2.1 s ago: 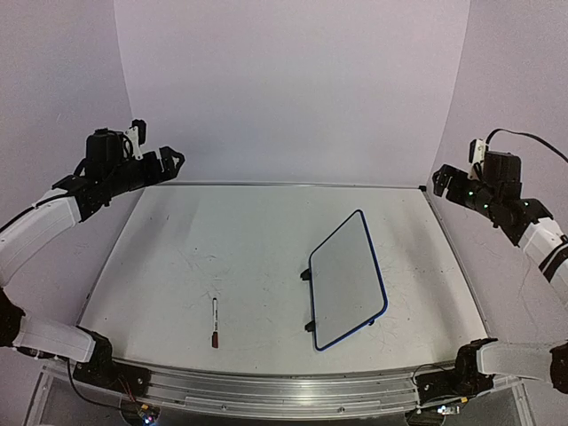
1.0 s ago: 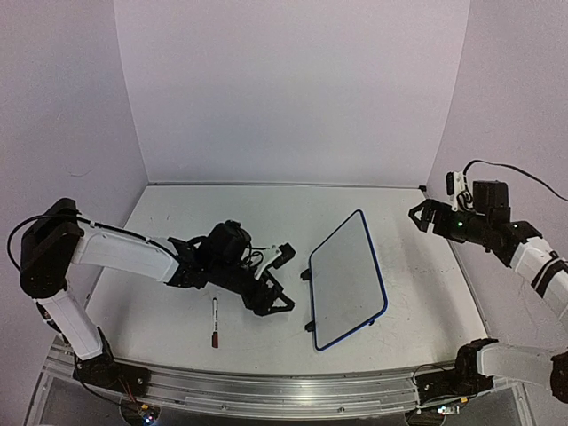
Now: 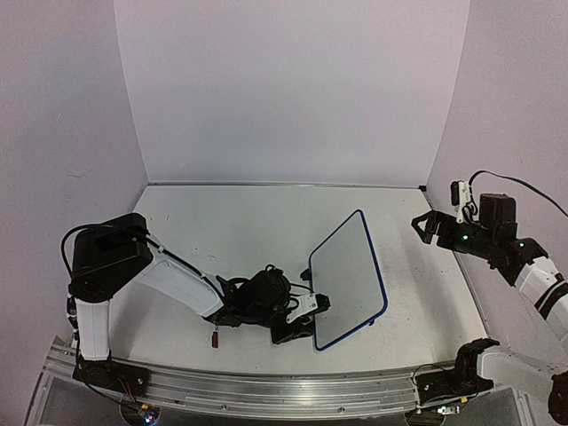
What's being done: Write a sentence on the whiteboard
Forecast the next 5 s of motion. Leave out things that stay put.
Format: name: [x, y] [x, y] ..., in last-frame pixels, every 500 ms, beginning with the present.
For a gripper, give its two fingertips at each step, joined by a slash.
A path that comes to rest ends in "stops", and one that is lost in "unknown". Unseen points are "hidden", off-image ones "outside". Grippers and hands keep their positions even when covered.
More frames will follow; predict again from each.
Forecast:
blue-framed whiteboard: [345, 281] [340, 275] [321, 258] [307, 246] [304, 244] [304, 244] [304, 244] [305, 244] [306, 245] [303, 243] [299, 244]
left gripper: [312, 332]/[315, 325] [314, 326]/[314, 322] [305, 312]/[302, 308] [309, 300]/[303, 296] [298, 295]/[290, 290] [273, 271]/[265, 264] [268, 274]/[259, 265] [267, 270]/[259, 265] [268, 272]/[260, 267] [268, 280]/[261, 278] [263, 283]/[255, 281]
right gripper: [412, 224]/[413, 220] [411, 224]/[412, 220] [408, 224]/[409, 219] [405, 229]/[405, 224] [390, 240]/[391, 236] [387, 240]/[389, 236] [390, 233]/[392, 229] [392, 227]/[393, 224] [391, 228]/[392, 224] [381, 230]/[383, 227] [355, 249]/[357, 245]

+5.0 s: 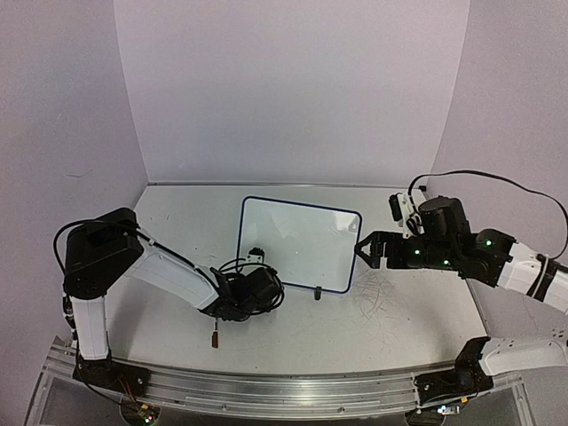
blue-framed whiteboard: [299, 244] [298, 245] [298, 245] [298, 245] [305, 251] [312, 256] stops
white marker: [215, 319] [215, 319] [215, 319] [215, 319] [215, 319] [215, 319] [215, 319] [215, 319] [217, 290] [245, 271] [271, 262]
red marker cap: [215, 340] [215, 340] [215, 340] [215, 340] [215, 340] [215, 340] [215, 340] [208, 338] [208, 313] [230, 296] [252, 285]
left gripper: [263, 283]/[255, 281] [260, 273]/[250, 268] [247, 257]/[239, 254] [235, 251]/[228, 248] [233, 259]/[225, 254] [231, 267]/[221, 260] [223, 311]/[209, 306] [220, 316]/[213, 314] [223, 282]/[218, 280] [253, 264]/[249, 260] [279, 259]/[273, 252]
right gripper: [354, 249]/[356, 246] [328, 280]/[331, 275] [315, 296]/[322, 289] [313, 296]/[321, 292] [325, 298]/[332, 293] [336, 300]/[343, 295] [336, 282]/[344, 276] [340, 259]/[346, 254] [318, 238]/[320, 234] [290, 244]/[293, 239] [275, 244]/[278, 239]

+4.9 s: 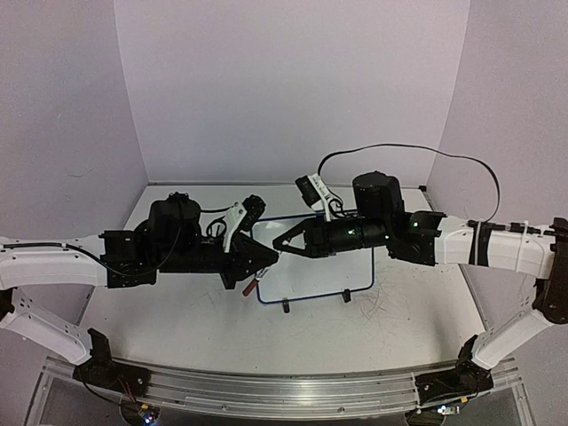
white marker: [269, 264] [287, 248] [299, 238] [295, 235] [297, 236] [300, 236] [300, 235] [301, 235] [320, 222] [364, 186] [368, 192]
red marker cap: [250, 288] [266, 271] [276, 262] [273, 257] [272, 257] [274, 258] [274, 257] [275, 257] [268, 258] [242, 259] hidden
left gripper: [278, 257]/[275, 254] [284, 267]/[270, 250] [286, 272]/[274, 261] [282, 265]/[276, 259] [281, 265]/[277, 260] [282, 266]/[278, 261] [282, 265]/[279, 261] [283, 265]/[279, 261] [276, 266]/[273, 261] [244, 270]/[240, 266] [213, 287]/[208, 283]
right gripper: [273, 246]/[276, 241] [291, 232]/[292, 228] [306, 223]/[307, 218] [300, 233]/[302, 226] [288, 249]/[289, 243] [282, 251]/[283, 247] [281, 246]/[282, 242] [282, 246]/[283, 242] [302, 231]/[303, 227] [350, 190]/[352, 185] [353, 196]/[355, 193]

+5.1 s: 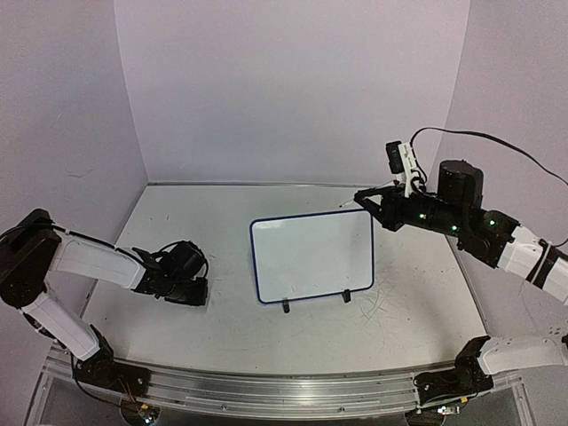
white marker: [369, 193] [377, 190] [385, 186] [369, 197] [322, 225] [312, 228] [304, 228] [294, 227] [284, 227] stops
left gripper: [206, 291]/[201, 288] [212, 276]/[207, 272] [218, 261]/[214, 256] [225, 253]/[223, 248] [235, 250]/[233, 245] [247, 259]/[246, 254] [258, 255]/[257, 252] [259, 257]/[258, 253] stops
right gripper: [354, 198]/[356, 194] [362, 194]/[364, 191] [370, 191]/[371, 187] [355, 202]/[357, 199] [310, 231]/[312, 228] [299, 235]/[301, 232] [291, 235]/[293, 232] [281, 233]/[283, 229] [271, 233]/[272, 230] stops

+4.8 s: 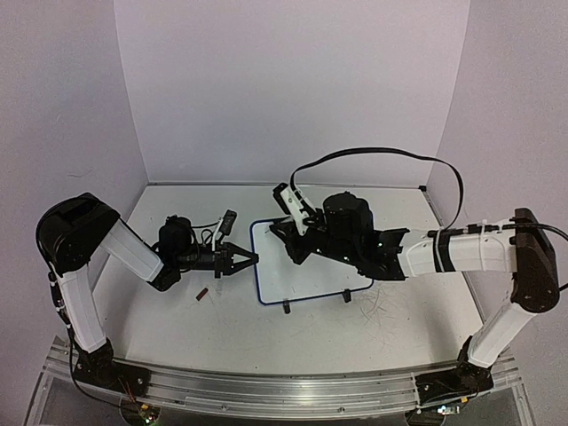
white marker: [282, 223] [280, 226] [280, 224] [280, 223] [280, 224] [280, 225] [281, 230] [282, 238] [285, 240] [291, 243] [299, 242]
right gripper: [269, 229]/[271, 225] [268, 232]/[270, 229] [268, 229]/[270, 226] [267, 229]/[269, 226] [267, 229]/[268, 226] [267, 231]/[269, 227] [268, 236]/[270, 232] [269, 244]/[271, 240] [271, 246]/[272, 243] [277, 248]/[279, 244] [286, 247]/[287, 244]

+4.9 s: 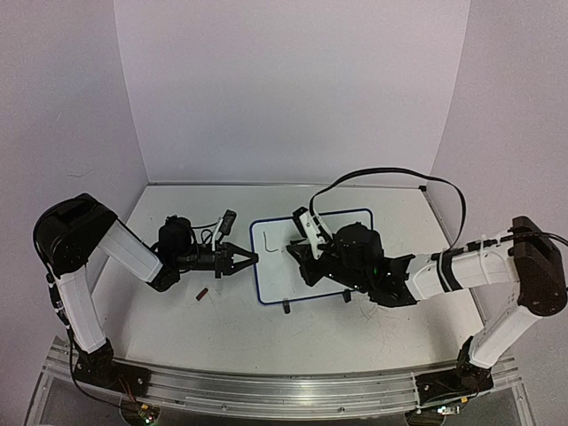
white marker: [299, 243] [298, 237] [298, 235] [297, 235] [297, 237] [301, 239] [304, 237] [300, 235] [302, 233] [310, 223] [310, 227]
right gripper: [286, 248]/[288, 245] [285, 242]/[287, 239] [285, 241]/[287, 237] [284, 241]/[286, 237] [284, 242]/[286, 239] [288, 245]/[290, 241] [291, 242]/[292, 239] [287, 240]/[289, 236] [288, 238]/[290, 234] [296, 228]/[298, 225] [296, 232]/[298, 228]

